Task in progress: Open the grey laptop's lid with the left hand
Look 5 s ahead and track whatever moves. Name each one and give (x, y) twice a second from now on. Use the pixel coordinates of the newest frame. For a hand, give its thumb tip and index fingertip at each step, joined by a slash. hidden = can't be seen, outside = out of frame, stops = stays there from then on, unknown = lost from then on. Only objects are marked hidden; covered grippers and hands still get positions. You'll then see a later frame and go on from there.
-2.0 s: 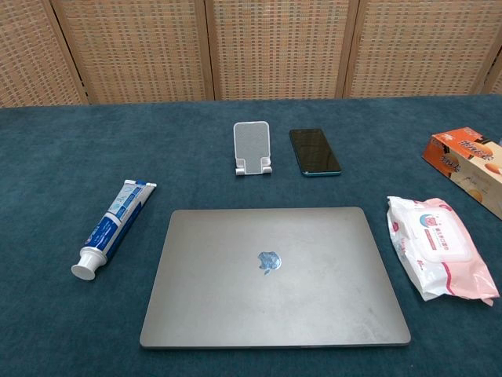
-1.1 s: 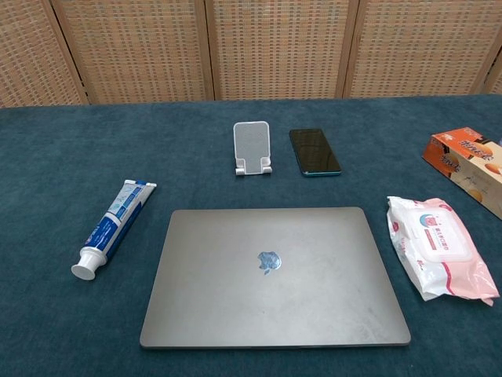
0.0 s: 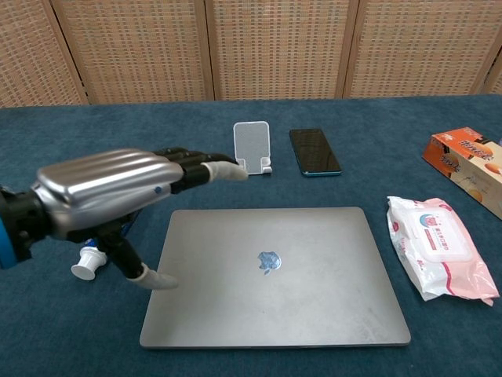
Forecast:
grey laptop: (272, 279) (272, 279) (272, 279) (272, 279) (274, 276) (276, 266) (275, 256) (273, 242) (271, 232) (271, 228) (270, 221)
left robot hand: (177, 284)/(246, 175) (241, 336)/(315, 229) (274, 362)/(347, 261) (286, 359)/(354, 262) (293, 348)/(356, 255) (302, 327)/(357, 250) (301, 301)/(356, 232) (297, 255)/(353, 186) (298, 205)/(347, 133) (292, 184)/(338, 111) (284, 164)/(326, 90)

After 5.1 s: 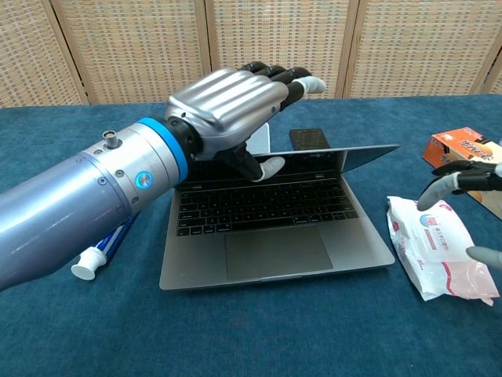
grey laptop: (270, 220) (269, 216) (268, 213) (268, 213) (266, 204) (263, 183) (260, 176) stops
left robot hand: (283, 161)/(325, 87) (277, 155)/(317, 83) (276, 150)/(316, 79) (271, 148)/(311, 77) (259, 133)/(295, 64) (237, 104)/(268, 37) (207, 94)/(235, 34) (184, 86)/(208, 31) (183, 88)/(206, 23) (92, 89)/(116, 12) outside
right robot hand: (468, 251)/(419, 207) (407, 271)/(361, 231) (387, 281)/(342, 246) (381, 296)/(337, 263) (382, 301)/(339, 267) (380, 302)/(337, 269) (380, 303)/(338, 269) (382, 303)/(339, 269) (380, 285)/(336, 248) (431, 222)/(384, 181) outside

